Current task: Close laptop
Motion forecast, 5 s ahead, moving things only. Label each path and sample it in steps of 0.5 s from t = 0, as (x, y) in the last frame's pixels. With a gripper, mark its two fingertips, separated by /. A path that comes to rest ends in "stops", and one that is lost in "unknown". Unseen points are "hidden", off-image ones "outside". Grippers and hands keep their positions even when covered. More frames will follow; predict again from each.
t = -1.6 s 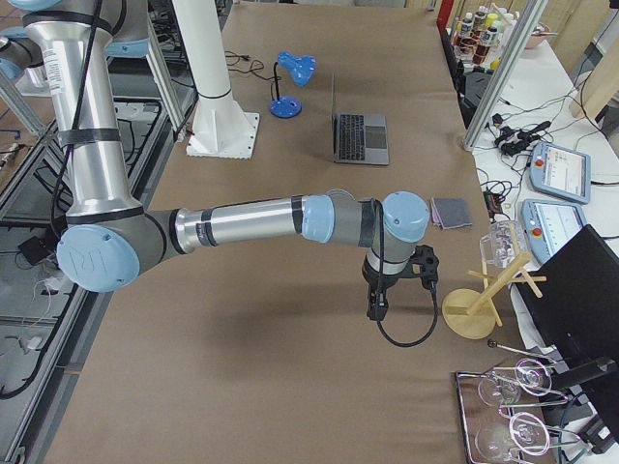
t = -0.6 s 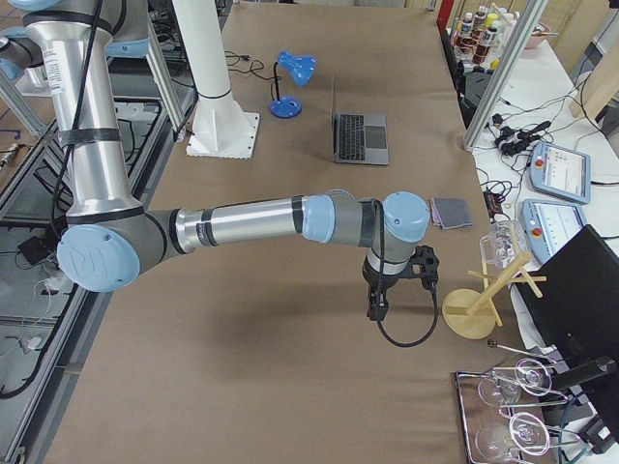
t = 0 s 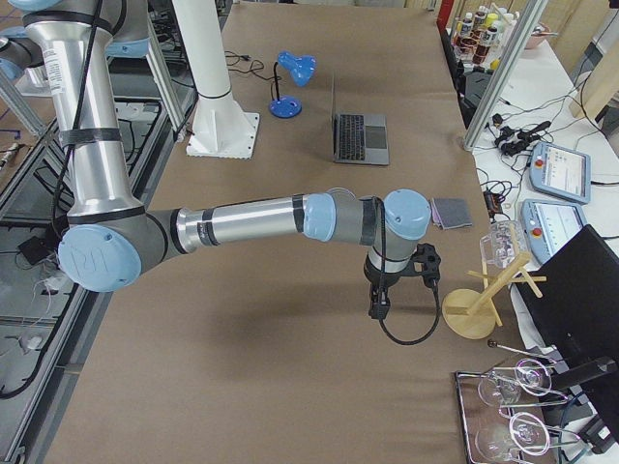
robot's left gripper: outside outside outside outside outside outside (371, 1)/(371, 7) (367, 38)/(368, 42) (356, 52)/(357, 53) (339, 59)/(339, 59) (323, 68)/(323, 68)
robot's right gripper: (371, 278)/(373, 313) (371, 276)/(374, 311) (372, 276)/(375, 311) (372, 276)/(375, 311) (372, 276)/(375, 311) (378, 265)/(382, 298) (386, 229)/(389, 260) (378, 181)/(379, 209) (356, 141)/(354, 161) (331, 131)/(331, 131) (316, 118)/(316, 118)

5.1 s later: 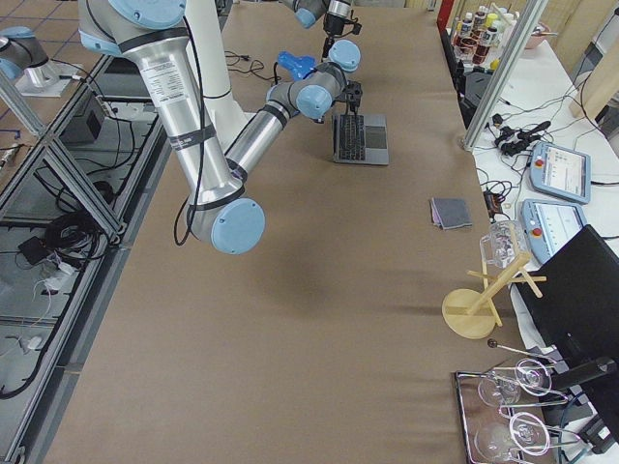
robot's left gripper: (321, 69)/(321, 69) (310, 77)/(310, 77) (308, 82)/(308, 82) (314, 83)/(314, 83) (332, 85)/(332, 85) (351, 91)/(351, 91) (365, 102)/(365, 102) (369, 106)/(369, 106) (375, 116)/(375, 116) (376, 119)/(376, 119) (386, 103)/(386, 104)
robot's right gripper: (313, 117)/(313, 117) (307, 116)/(307, 116) (317, 115)/(317, 115) (327, 113)/(327, 113) (338, 114)/(338, 114) (352, 115)/(352, 115) (367, 122)/(367, 122) (381, 134)/(381, 134) (381, 141)/(381, 141) (381, 143)/(381, 143) (394, 131)/(394, 131)

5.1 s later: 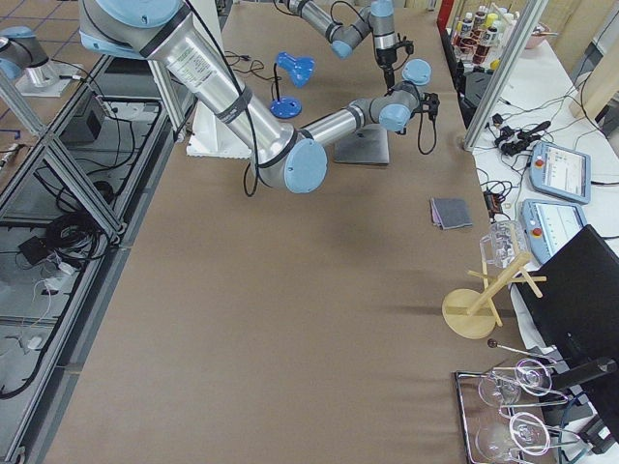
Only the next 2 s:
robot's left gripper: (388, 95)/(389, 98) (386, 37)/(390, 42) outside outside outside
robot's right gripper: (396, 130)/(396, 131) (410, 156)/(410, 172) (413, 214)/(421, 239) (394, 264)/(402, 294) (374, 275)/(381, 307)

